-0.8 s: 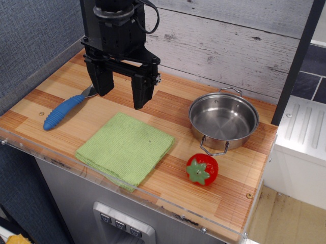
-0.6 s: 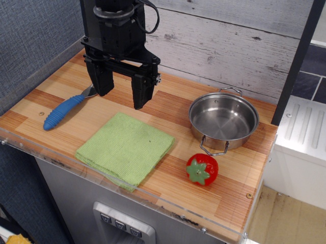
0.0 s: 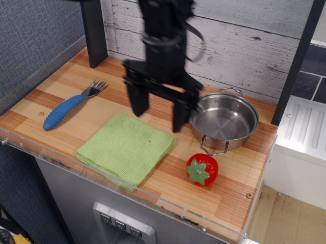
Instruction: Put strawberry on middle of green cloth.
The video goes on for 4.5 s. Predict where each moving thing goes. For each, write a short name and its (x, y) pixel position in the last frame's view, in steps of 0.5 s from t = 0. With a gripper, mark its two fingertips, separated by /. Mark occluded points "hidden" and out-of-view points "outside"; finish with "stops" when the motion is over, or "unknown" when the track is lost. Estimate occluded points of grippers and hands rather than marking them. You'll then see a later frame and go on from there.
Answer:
red toy strawberry: (202, 169) (202, 169) (202, 168) (187, 154) (162, 132) (140, 117) (130, 130) (120, 143) (115, 150) (116, 150)
black robot gripper: (140, 115)/(176, 131) (178, 145)/(216, 166) (181, 158)/(219, 179) (168, 151)/(204, 169) (144, 130)/(176, 145) (122, 114)/(153, 126) (112, 113)/(143, 125) (102, 111)/(134, 125) (99, 102)/(132, 116) (102, 90)/(135, 104)

